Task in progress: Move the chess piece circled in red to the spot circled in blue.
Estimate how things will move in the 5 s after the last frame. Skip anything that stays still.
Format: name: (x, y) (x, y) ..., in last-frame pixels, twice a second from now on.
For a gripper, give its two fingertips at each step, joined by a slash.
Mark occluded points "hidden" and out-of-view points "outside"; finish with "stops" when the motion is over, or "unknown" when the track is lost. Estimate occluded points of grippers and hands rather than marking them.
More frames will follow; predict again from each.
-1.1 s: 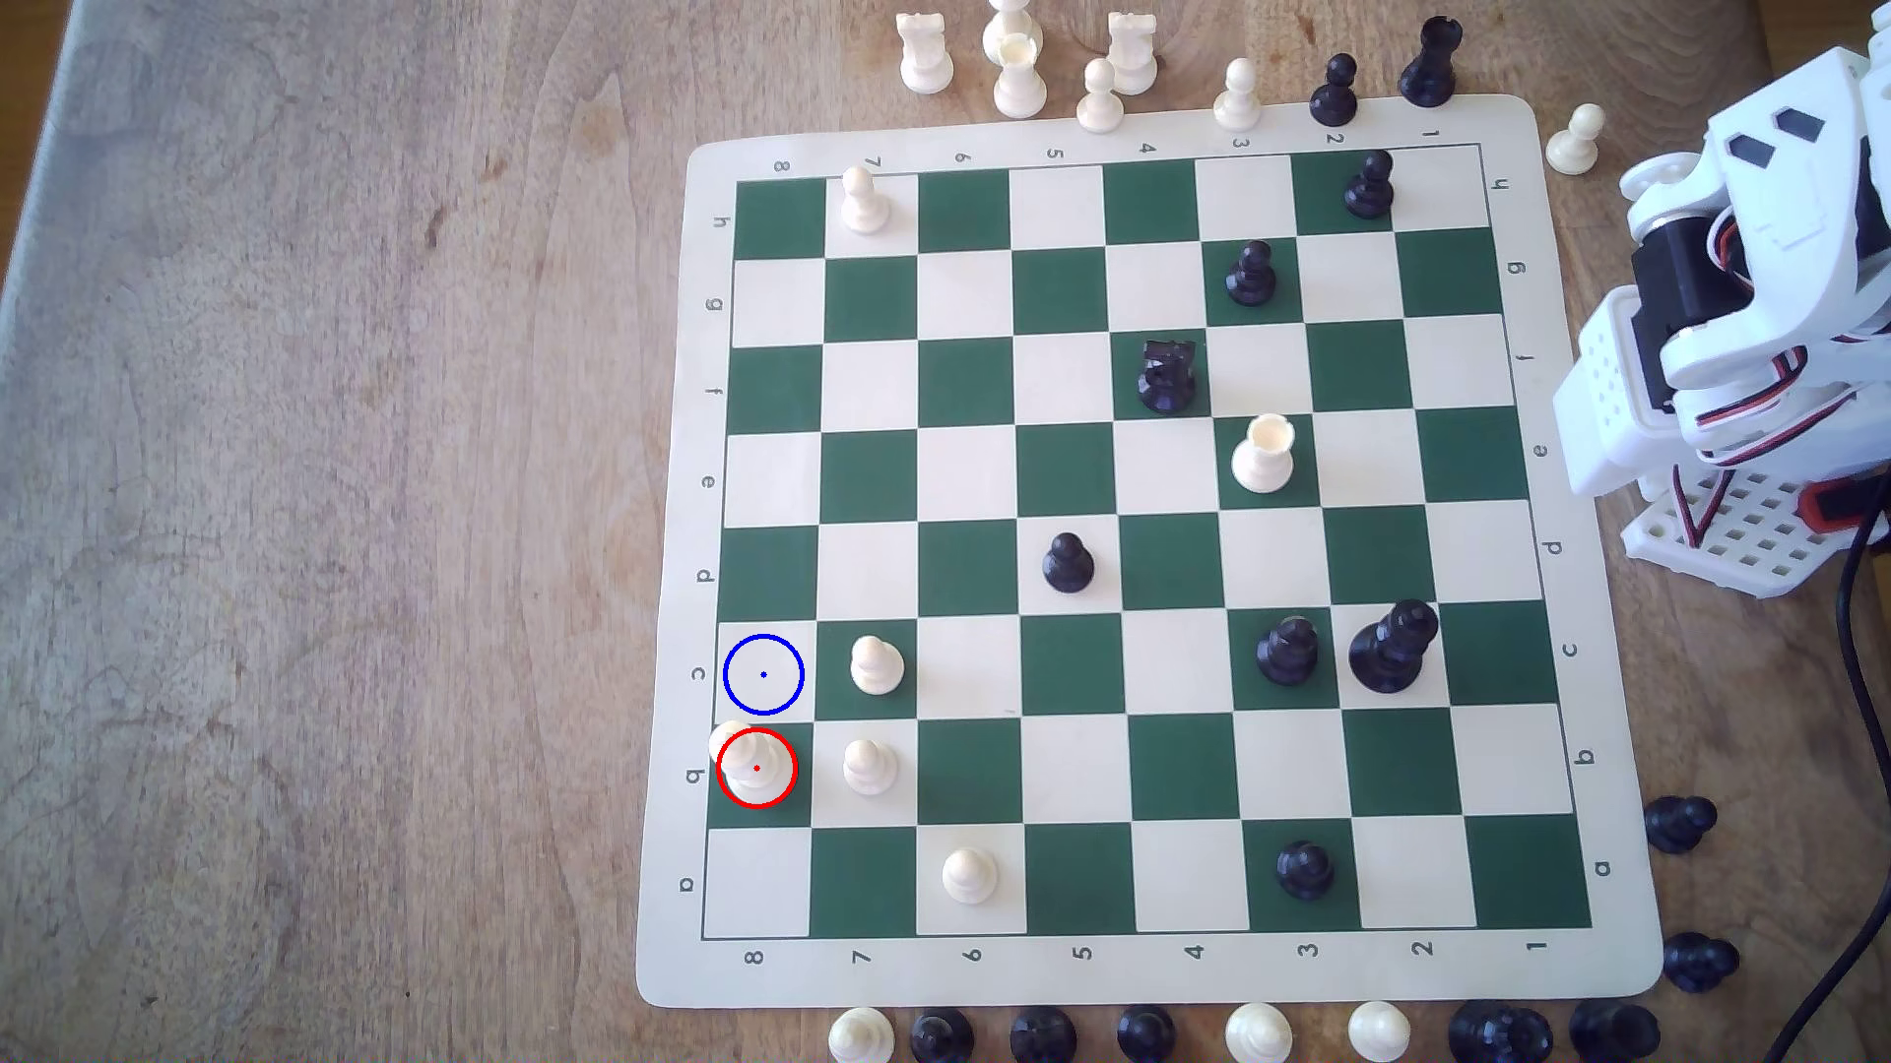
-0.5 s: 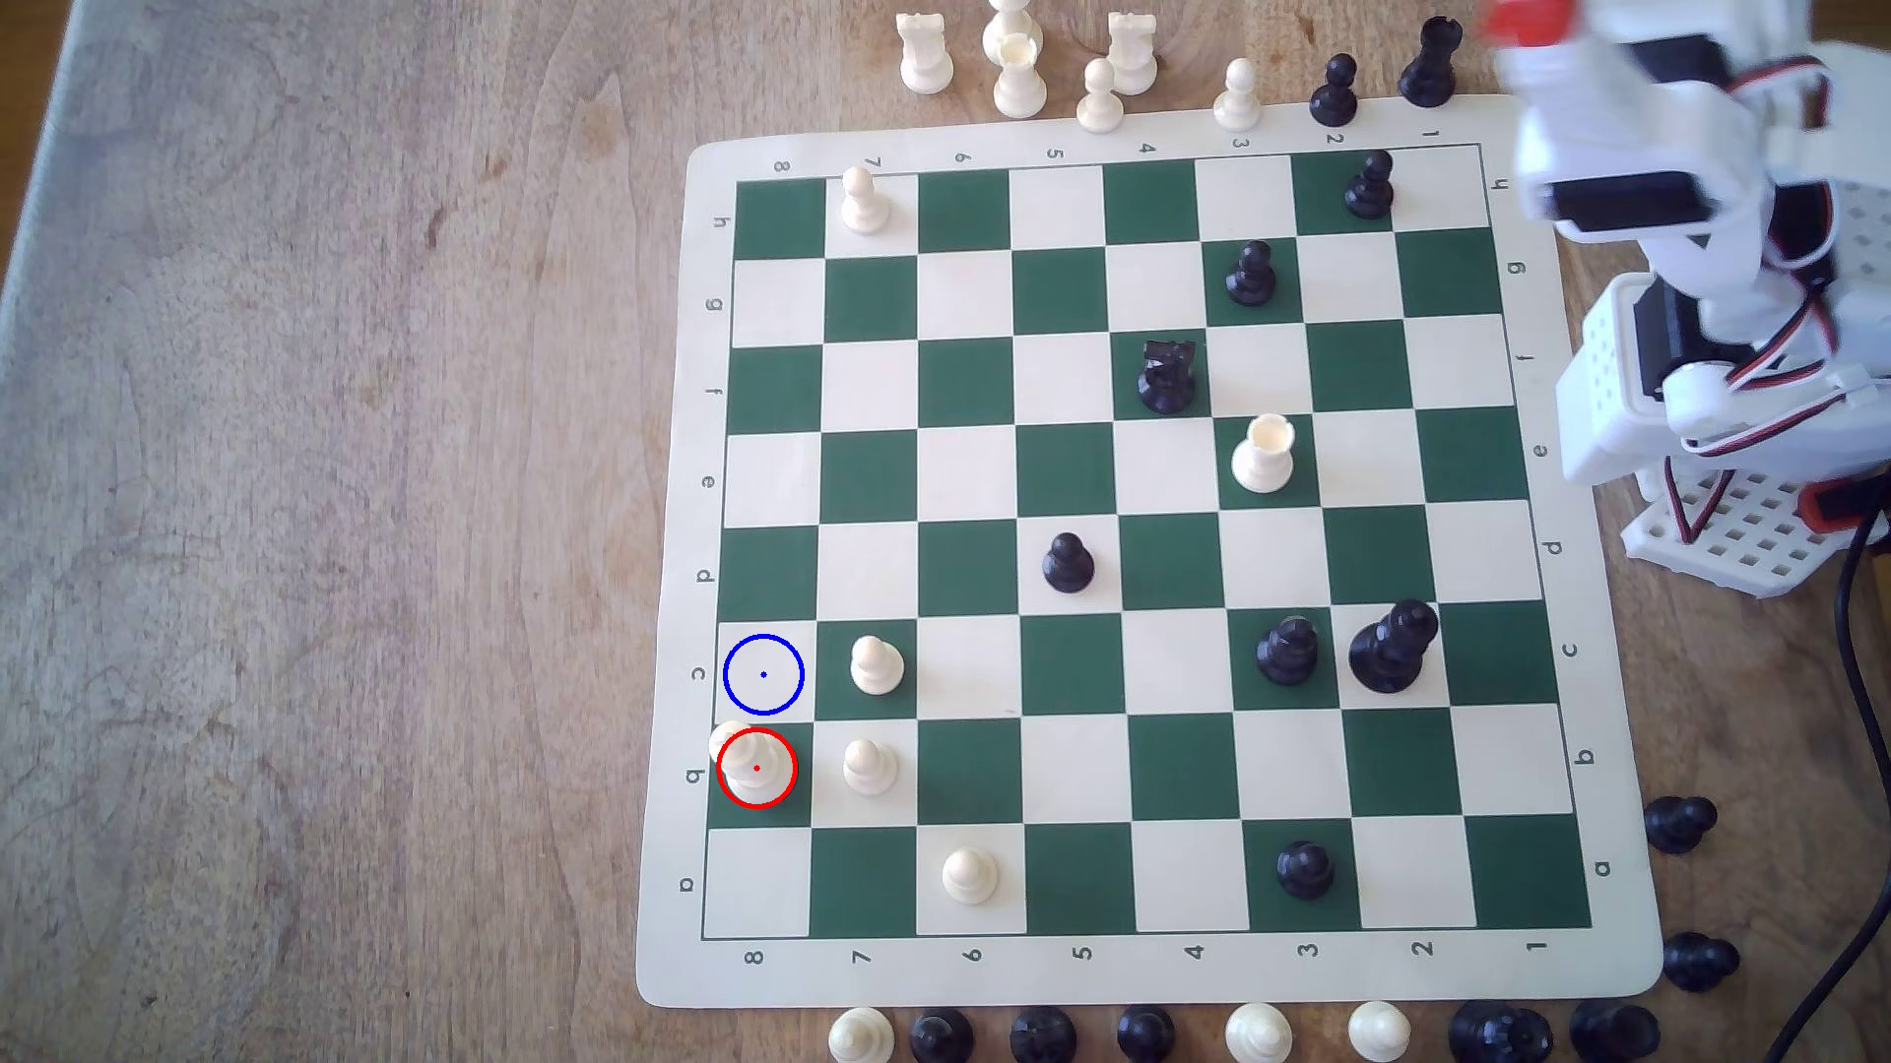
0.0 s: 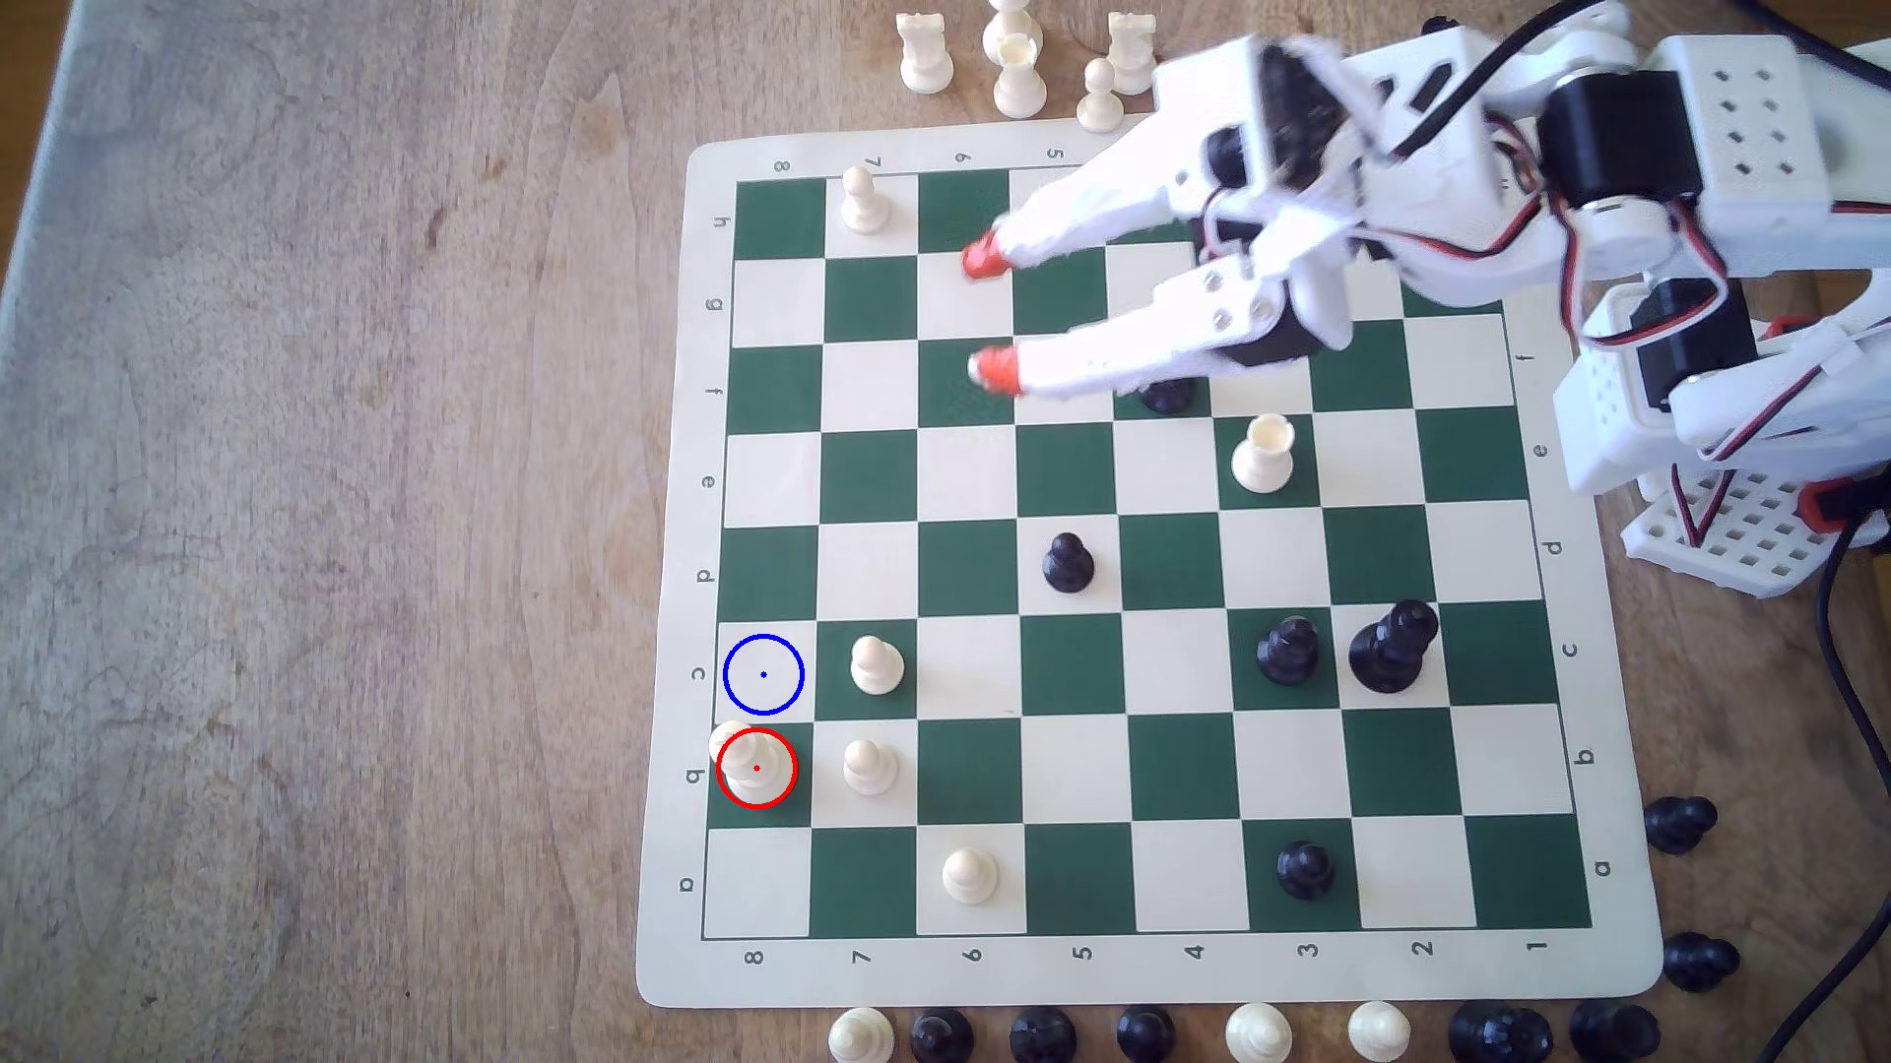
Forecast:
gripper: (971, 329)/(962, 273) (913, 500)/(900, 413) (902, 737)/(864, 657) (859, 752)/(824, 680) (769, 762)/(738, 690) (744, 744)/(721, 683) (747, 768)/(724, 709) (764, 785)/(742, 729) (747, 786)/(731, 743) (752, 784)/(742, 758) (732, 741)/(723, 713)

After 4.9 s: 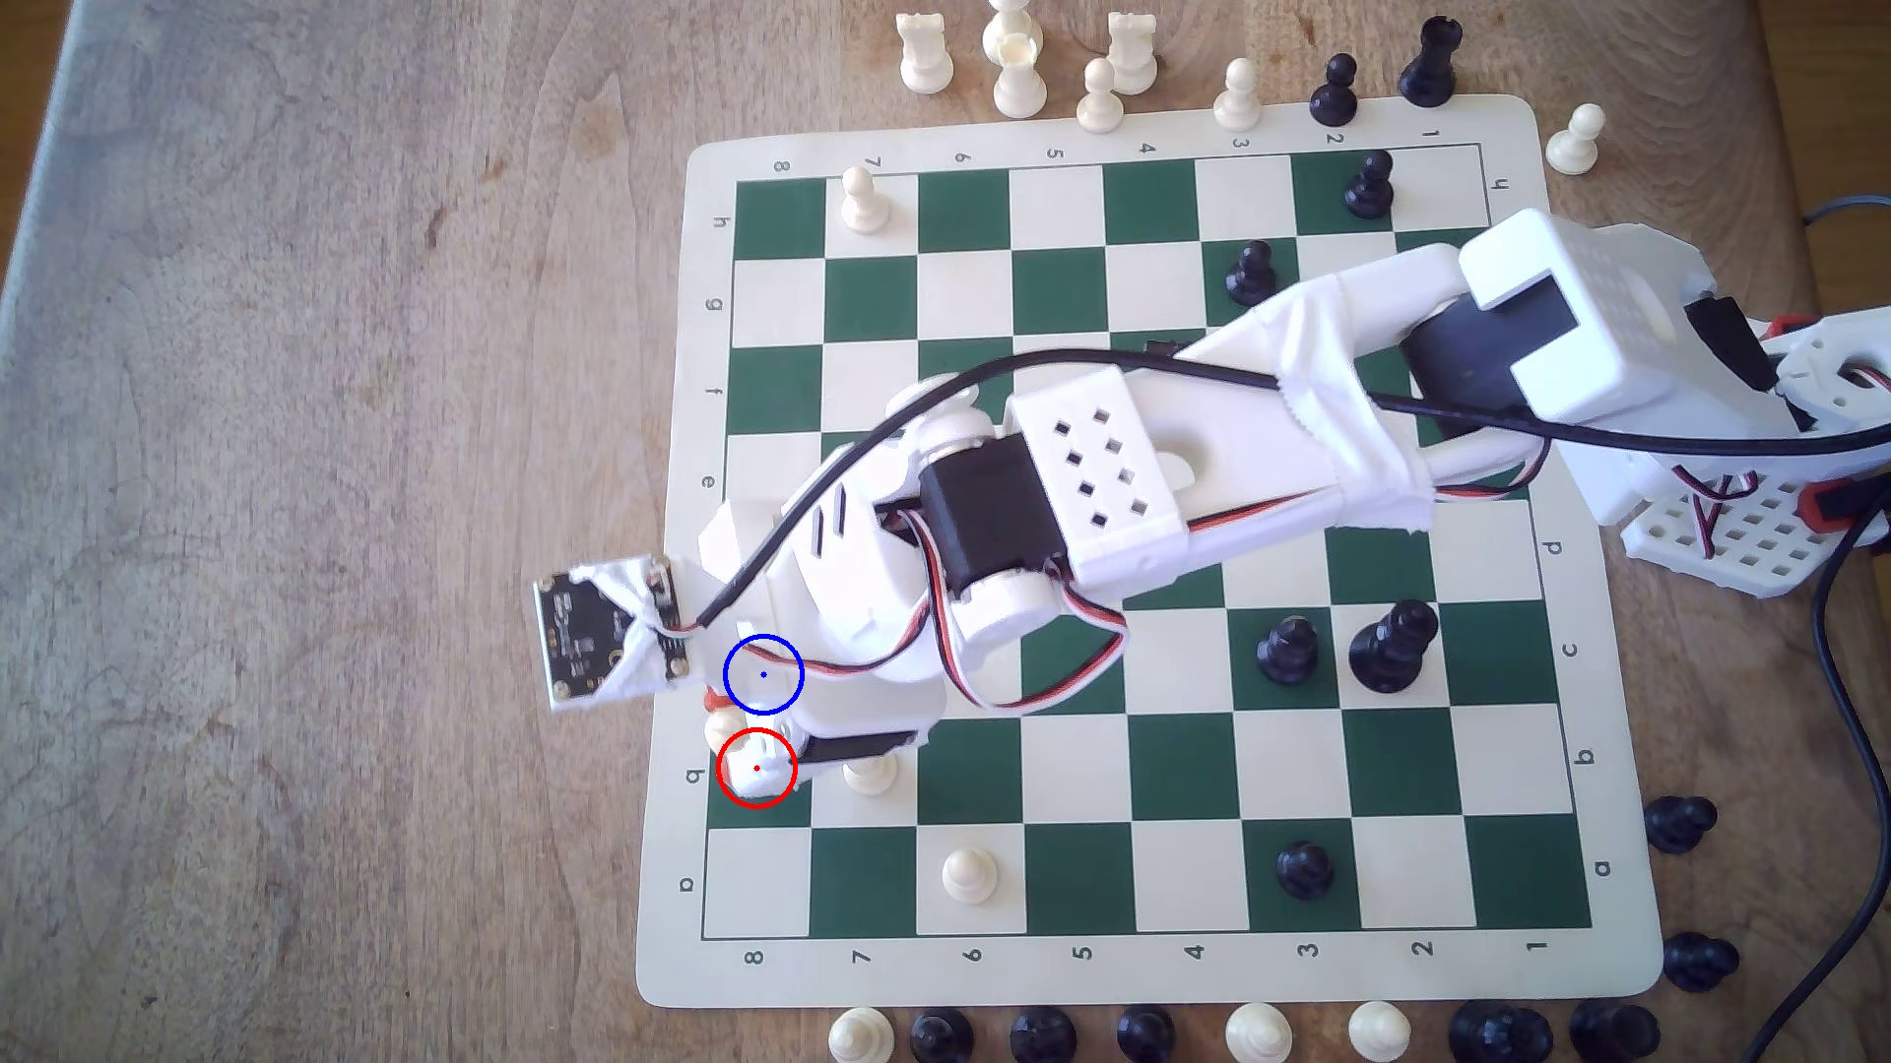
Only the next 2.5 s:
white chess king: (742, 741) (736, 678) (732, 637) (737, 642) (751, 661) (756, 664)
gripper: (744, 768)/(734, 740) (752, 694)/(744, 667) (725, 667)/(718, 640) (722, 652)/(716, 626) (751, 681)/(744, 656) (750, 682)/(742, 649)

